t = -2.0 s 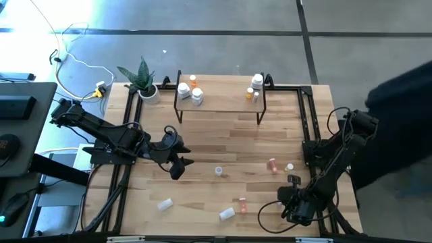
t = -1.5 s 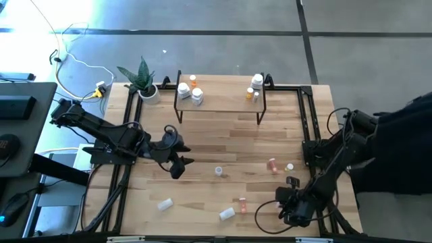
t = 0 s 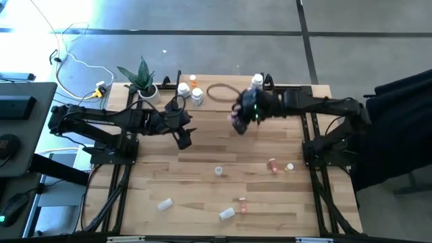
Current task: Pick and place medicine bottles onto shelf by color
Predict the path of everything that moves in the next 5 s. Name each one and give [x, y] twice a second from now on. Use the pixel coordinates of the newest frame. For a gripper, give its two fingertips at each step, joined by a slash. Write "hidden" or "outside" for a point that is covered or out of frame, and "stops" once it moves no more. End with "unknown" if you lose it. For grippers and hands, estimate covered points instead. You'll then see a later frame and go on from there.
pink bottle with white cap: [232, 117] [237, 90] [242, 63] [242, 74] [242, 85] hidden hidden hidden hidden hidden hidden
robot's left gripper: [193, 117]/[196, 128] [190, 109]/[195, 118] [188, 104]/[194, 113] [188, 104]/[194, 113] [188, 104]/[194, 113] [188, 104]/[194, 113] [188, 104]/[194, 113] [188, 105]/[194, 114] [187, 114]/[192, 123] [176, 141]/[180, 151] [167, 172]/[170, 182]
robot's right gripper: [233, 115]/[235, 112] [242, 70]/[246, 67] [243, 62]/[246, 60] [242, 80]/[245, 78] [240, 87]/[243, 84] [240, 89]/[242, 86] [240, 89]/[244, 84] [240, 88]/[244, 84] [240, 85]/[244, 81] [238, 84]/[243, 80] [234, 94]/[239, 90]

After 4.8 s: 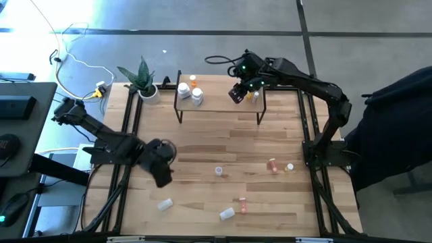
plain white bottle: [165, 204] [165, 204] hidden hidden hidden hidden [198, 168] [201, 141] [203, 118] [202, 106] [201, 95]
robot's left gripper: [171, 161]/[174, 171] [167, 185]/[170, 196] [168, 195]/[170, 205] [166, 198]/[168, 208] [170, 202]/[171, 208] [189, 190]/[189, 197] [202, 165]/[202, 172] [205, 137]/[205, 144] [207, 115]/[209, 122] [207, 95]/[211, 102] [205, 89]/[209, 96]
robot's right gripper: [234, 91]/[239, 86] [234, 100]/[239, 96] [234, 106]/[239, 101] [234, 109]/[239, 104] [234, 110]/[238, 105] [232, 120]/[235, 115] [231, 120]/[234, 114] [224, 110]/[227, 104] [214, 100]/[216, 93] [211, 94]/[214, 85] [205, 93]/[207, 84]

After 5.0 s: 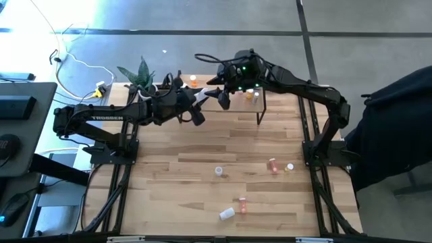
plain white bottle: [201, 95] [202, 92] [203, 89] [204, 88] [208, 84] [213, 78] hidden hidden hidden [234, 82] [234, 82]
robot's left gripper: [205, 89]/[209, 96] [206, 85]/[210, 92] [207, 84]/[211, 92] [207, 84]/[211, 92] [203, 81]/[210, 92] [198, 77]/[206, 87] [198, 77]/[206, 87] [198, 78]/[206, 88] [198, 81]/[206, 90] [199, 84]/[207, 94] [202, 101]/[207, 112]
robot's right gripper: [205, 93]/[207, 84] [204, 93]/[207, 84] [204, 90]/[207, 83] [205, 89]/[207, 84] [206, 87]/[208, 83] [220, 69]/[223, 66] [229, 71]/[232, 68] [230, 81]/[233, 79] stops

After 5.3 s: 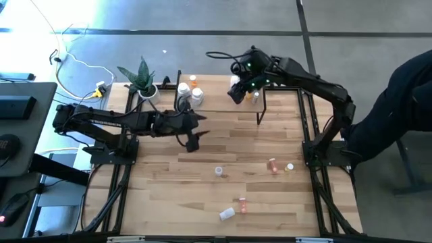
white bottle with label: [219, 171] [219, 171] [219, 171] [219, 171] [219, 171] [218, 170] [218, 158] [219, 130] [219, 108] hidden hidden
robot's left gripper: [207, 119]/[210, 131] [210, 143]/[211, 155] [216, 162]/[216, 174] [218, 167]/[218, 178] [221, 164]/[221, 175] [220, 165]/[220, 174] [221, 164]/[220, 170] [226, 139]/[227, 146] [220, 97]/[223, 103] [211, 72]/[216, 76] [216, 74]/[221, 78]
robot's right gripper: [228, 93]/[234, 88] [225, 103]/[230, 98] [223, 111]/[229, 105] [223, 112]/[229, 106] [223, 112]/[229, 106] [223, 111]/[229, 105] [223, 111]/[229, 105] [226, 94]/[232, 89] [231, 74]/[237, 69] [235, 68]/[241, 62] [237, 65]/[244, 59]

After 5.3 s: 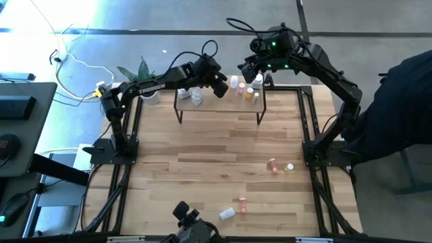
robot's left gripper: [217, 76]/[221, 80] [216, 80]/[220, 84] [216, 80]/[220, 85] [214, 78]/[221, 85] [210, 73]/[216, 80] [204, 89]/[209, 98] [201, 106]/[205, 114] [197, 120]/[201, 129] [197, 125]/[201, 134] stops
robot's right gripper: [238, 66]/[245, 61] [239, 68]/[245, 63] [239, 68]/[246, 63] [244, 71]/[250, 65] [246, 97]/[252, 91] [255, 126]/[262, 120] [268, 144]/[276, 140] [279, 160]/[288, 158] [287, 167]/[296, 166] [286, 167]/[295, 166] [288, 166]/[292, 166]

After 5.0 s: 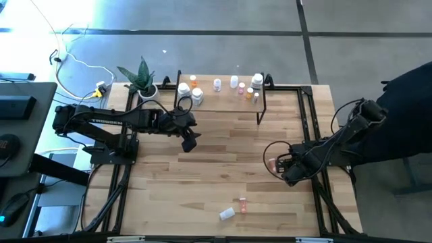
robot's left gripper: [197, 125]/[201, 134] [197, 124]/[201, 133] [195, 117]/[200, 125] [194, 112]/[199, 120] [194, 106]/[200, 113] stops
robot's right gripper: [288, 166]/[292, 166] [280, 167]/[285, 166] [261, 138]/[265, 137] [258, 102]/[261, 100] [252, 86]/[255, 84] [242, 89]/[245, 86] [238, 100]/[240, 97] [242, 102]/[244, 98] [240, 106]/[242, 102] [239, 105]/[241, 100] [236, 99]/[240, 93]

